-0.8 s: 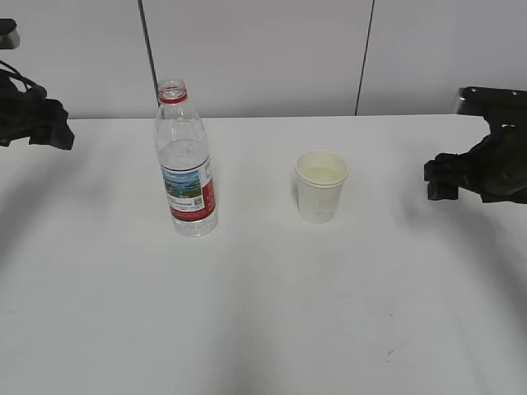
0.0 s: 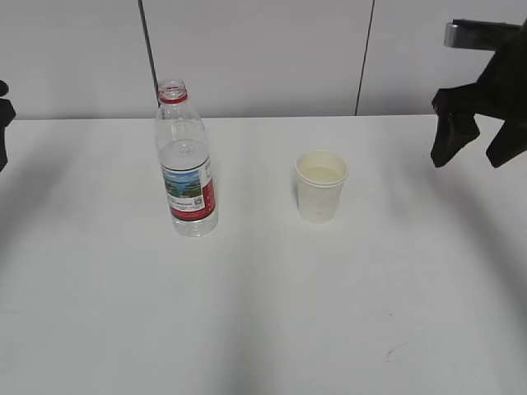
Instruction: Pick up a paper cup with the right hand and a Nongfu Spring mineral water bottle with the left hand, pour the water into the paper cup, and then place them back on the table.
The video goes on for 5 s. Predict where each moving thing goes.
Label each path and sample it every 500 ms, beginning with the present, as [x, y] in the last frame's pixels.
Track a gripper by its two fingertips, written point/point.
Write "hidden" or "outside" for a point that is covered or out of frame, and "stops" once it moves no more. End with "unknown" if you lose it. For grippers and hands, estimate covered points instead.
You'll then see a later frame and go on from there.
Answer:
robot's right gripper: [440, 159]/[488, 159] [440, 134]/[488, 134] [463, 117]/[513, 116] [505, 180]/outside outside outside outside outside outside outside outside

